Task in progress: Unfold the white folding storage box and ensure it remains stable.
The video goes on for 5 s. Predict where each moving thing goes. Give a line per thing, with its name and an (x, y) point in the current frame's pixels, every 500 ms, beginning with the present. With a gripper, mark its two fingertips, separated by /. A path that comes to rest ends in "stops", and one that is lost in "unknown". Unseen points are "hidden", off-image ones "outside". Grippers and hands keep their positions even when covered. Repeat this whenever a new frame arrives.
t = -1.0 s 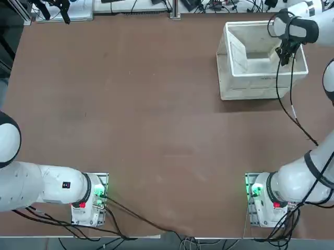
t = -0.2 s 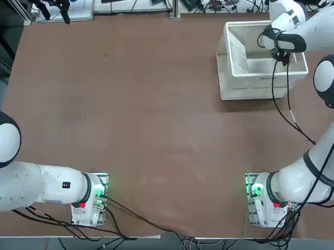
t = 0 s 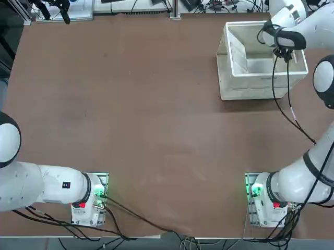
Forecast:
right gripper: (285, 63)/(288, 61) (275, 55)/(277, 54) (257, 49)/(260, 49) (247, 45)/(249, 47) (239, 47)/(242, 50) (236, 49)/(238, 52) (234, 51)/(236, 54) (233, 51)/(235, 54) (232, 51)/(233, 54) (232, 53)/(233, 55) (239, 46)/(243, 48)

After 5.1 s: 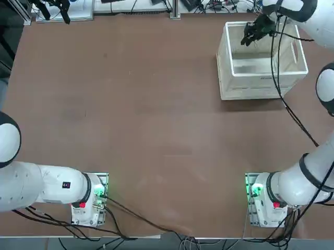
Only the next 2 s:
right gripper: (242, 44)/(247, 46) (259, 32)/(271, 32) (270, 26)/(284, 26) (281, 20)/(297, 20) (292, 14)/(310, 14)

